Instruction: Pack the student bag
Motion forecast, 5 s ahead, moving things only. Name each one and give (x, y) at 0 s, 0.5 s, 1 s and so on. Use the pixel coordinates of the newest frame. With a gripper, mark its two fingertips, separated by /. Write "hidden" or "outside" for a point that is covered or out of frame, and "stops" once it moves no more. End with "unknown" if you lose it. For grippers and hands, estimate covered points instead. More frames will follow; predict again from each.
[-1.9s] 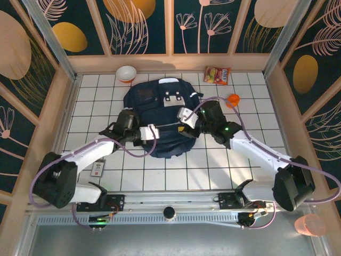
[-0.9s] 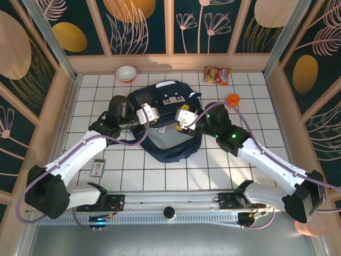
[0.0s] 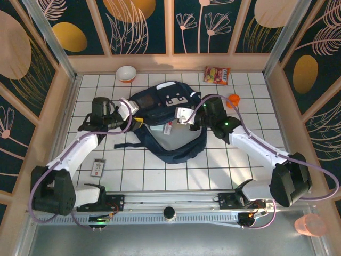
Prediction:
navy blue backpack: (169, 121) (169, 121) (169, 121) (169, 122) (169, 122) (169, 122) (169, 121) (168, 121) (165, 120) (162, 119) (160, 119)
robot's left gripper: (136, 113)/(142, 120) (140, 120)/(144, 129) (146, 129)/(147, 134) (143, 125)/(147, 132) (144, 125)/(146, 129) (145, 126)/(145, 126) (143, 127)/(143, 127) (143, 130)/(143, 130) (149, 138)/(149, 138) (165, 151)/(165, 151) (159, 123)/(163, 139)
robot's right gripper: (180, 114)/(180, 113) (180, 114)/(180, 113) (180, 114)/(181, 113) (180, 114)/(181, 113) (181, 117)/(182, 116) (182, 118)/(183, 115) (184, 125)/(194, 125) (183, 142)/(187, 152) (181, 143)/(183, 147) (182, 138)/(183, 141) (192, 122)/(197, 128)

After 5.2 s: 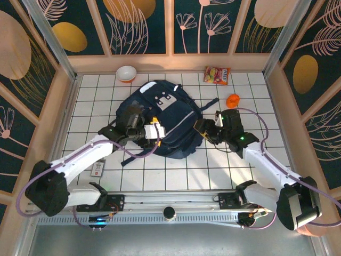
robot's left gripper: (158, 125)/(159, 142) (161, 134)/(158, 151) (164, 128)/(165, 129) (165, 117)/(165, 117) (167, 116)/(167, 117) (168, 116)/(169, 116) (169, 117)/(170, 118) (166, 128)/(166, 129) (160, 131)/(161, 146) (170, 137)/(170, 137) (167, 138)/(167, 138)
robot's right gripper: (196, 126)/(202, 132) (196, 130)/(203, 136) (198, 123)/(206, 128) (195, 119)/(202, 120) (179, 122)/(186, 124) (176, 116)/(180, 117) (185, 119)/(185, 119) (182, 134)/(182, 134) (179, 147)/(179, 147) (182, 144)/(182, 144) (191, 141)/(191, 141)

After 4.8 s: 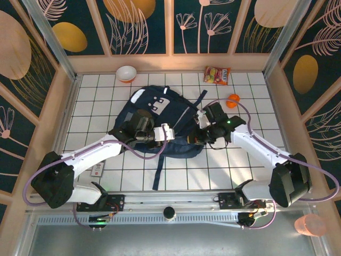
navy blue backpack: (159, 122) (152, 120) (150, 119) (150, 119) (150, 119) (150, 119) (151, 119) (151, 120) (151, 122) stops
robot's left gripper: (168, 137)/(168, 137) (153, 135)/(153, 136) (156, 130)/(159, 147) (158, 140)/(159, 145) (159, 142)/(159, 142) (159, 142)/(159, 142) (160, 142)/(160, 142) (157, 142)/(157, 142) (141, 135)/(145, 147) (158, 134)/(162, 153) (157, 143)/(157, 143)
robot's right gripper: (190, 141)/(190, 141) (179, 145)/(179, 145) (171, 148)/(171, 148) (171, 146)/(171, 146) (168, 144)/(170, 144) (167, 140)/(169, 140) (168, 143)/(172, 143) (179, 138)/(179, 138) (167, 145)/(167, 145) (165, 147)/(165, 147) (172, 143)/(172, 143)

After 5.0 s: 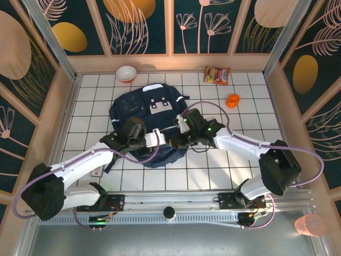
navy blue backpack: (151, 124) (148, 125) (151, 125) (151, 125) (151, 126) (151, 126) (155, 122) (162, 116) (161, 117) (160, 118) (159, 120)
robot's left gripper: (157, 143)/(157, 143) (143, 140)/(143, 143) (144, 130)/(147, 145) (160, 142)/(161, 146) (161, 141)/(161, 141) (159, 142)/(159, 142) (159, 147)/(159, 147) (152, 130)/(160, 145) (144, 122)/(158, 125) (137, 121)/(152, 123) (133, 119)/(148, 124)
robot's right gripper: (173, 143)/(173, 143) (172, 144)/(173, 144) (168, 148)/(168, 148) (170, 146)/(170, 146) (183, 134)/(183, 134) (184, 126)/(184, 126) (185, 114)/(185, 114) (196, 110)/(202, 112) (188, 129)/(193, 131) (168, 140)/(173, 141) (163, 137)/(169, 138)

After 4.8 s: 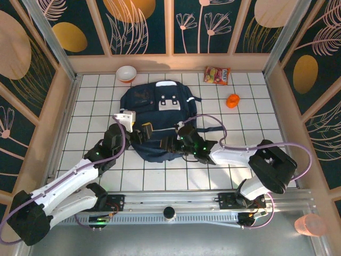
navy blue backpack: (159, 119) (159, 120) (159, 120) (158, 120) (158, 118) (155, 124) (155, 126) (155, 127) stops
robot's left gripper: (134, 122)/(149, 125) (144, 116)/(157, 124) (161, 122)/(168, 135) (174, 128)/(176, 144) (175, 132)/(175, 132) (163, 130)/(163, 130) (162, 133)/(162, 133) stops
robot's right gripper: (162, 142)/(169, 143) (170, 127)/(177, 127) (196, 119)/(202, 121) (199, 120)/(205, 122) (199, 122)/(206, 123) (198, 113)/(208, 110) (187, 123)/(192, 114) (179, 127)/(181, 118) (178, 130)/(178, 124) (178, 128)/(178, 126) (179, 131)/(179, 129)

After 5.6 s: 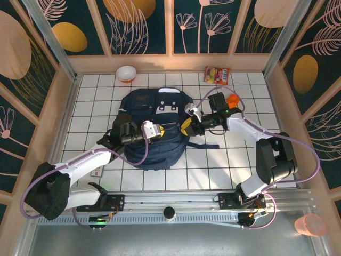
robot's right gripper: (182, 131)/(182, 127) (181, 129)/(183, 124) (178, 129)/(179, 127) (180, 127)/(180, 127) (182, 118)/(182, 118) (184, 128)/(187, 123) (179, 130)/(180, 124) (183, 128)/(185, 121) (177, 130)/(179, 123) (180, 129)/(180, 128) (180, 127)/(180, 127)

